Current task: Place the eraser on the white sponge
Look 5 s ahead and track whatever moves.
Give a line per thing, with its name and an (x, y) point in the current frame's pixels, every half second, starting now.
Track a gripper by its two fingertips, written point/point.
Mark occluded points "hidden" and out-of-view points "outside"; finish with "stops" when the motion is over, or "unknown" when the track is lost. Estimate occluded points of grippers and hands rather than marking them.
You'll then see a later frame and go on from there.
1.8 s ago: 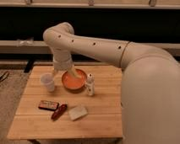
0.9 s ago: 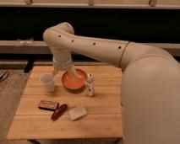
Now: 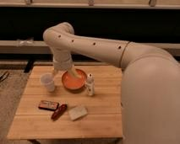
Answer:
robot's right gripper: (75, 80)/(52, 81) (75, 80)/(52, 81) (69, 82)/(45, 87) (53, 90)/(31, 105) (48, 93)/(31, 109) (48, 92)/(31, 109) (49, 93)/(33, 109) (49, 93)/(33, 109) (49, 96)/(35, 113) (51, 103)/(39, 120) (51, 107)/(43, 119)

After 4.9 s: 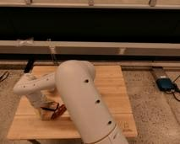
black eraser with orange label: (49, 106) (48, 105) (47, 104) (53, 108) (65, 113) (74, 116) (76, 116) (78, 115) (78, 113) (78, 113) (77, 112)
robot's right gripper: (52, 106)/(41, 120) (48, 108)/(45, 112) (45, 108)/(44, 109) (51, 109)/(50, 110) (65, 116)/(64, 117) (72, 118)/(71, 119) (75, 117)/(74, 118) (77, 116)/(76, 117) (79, 114)/(75, 117) (83, 109)/(69, 119) (85, 107)/(67, 119)

